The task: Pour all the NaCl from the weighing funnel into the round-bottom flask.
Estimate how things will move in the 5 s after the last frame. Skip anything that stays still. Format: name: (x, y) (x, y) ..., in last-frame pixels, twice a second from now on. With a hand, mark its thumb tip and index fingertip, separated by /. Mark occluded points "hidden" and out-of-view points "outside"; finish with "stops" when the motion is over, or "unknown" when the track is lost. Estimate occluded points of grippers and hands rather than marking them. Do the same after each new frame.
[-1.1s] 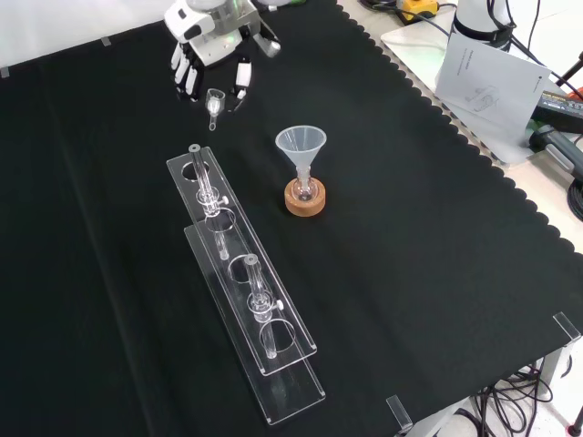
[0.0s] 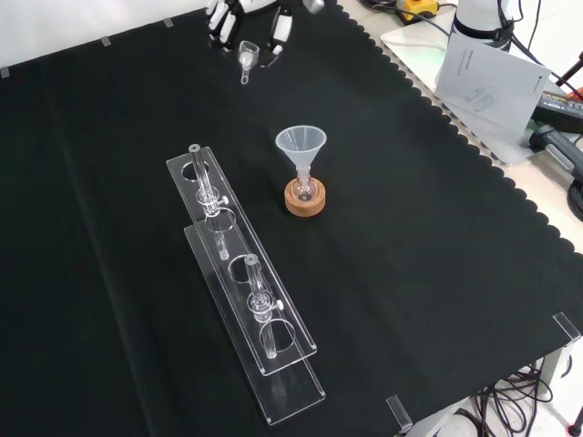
glass weighing funnel: (247, 59) (280, 63) (299, 76) (299, 84) (299, 91) (299, 98) (298, 98) (297, 99) (295, 98) (295, 97) (298, 102)
five-fingered robot hand: (264, 65)/(229, 53) (297, 67)/(261, 55) (315, 78)/(280, 69) (315, 84)/(280, 79) (315, 90)/(281, 88) (315, 95)/(281, 96) (314, 96)/(280, 97) (313, 96)/(279, 97) (312, 94)/(277, 96) (311, 93)/(276, 96) (315, 96)/(279, 101)

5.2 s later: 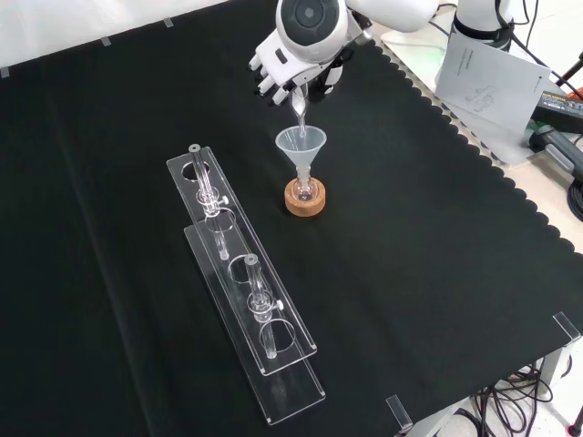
glass weighing funnel: (300, 104) (299, 104) (297, 105) (296, 104) (298, 105) (301, 106) (300, 105) (300, 103) (299, 100) (294, 94) (288, 85)
five-fingered robot hand: (316, 97)/(280, 103) (315, 96)/(279, 103) (312, 96)/(278, 102) (312, 93)/(278, 99) (313, 94)/(279, 103) (315, 95)/(280, 106) (315, 93)/(280, 105) (314, 90)/(279, 103) (313, 88)/(278, 99) (310, 85)/(274, 91) (305, 81)/(268, 81)

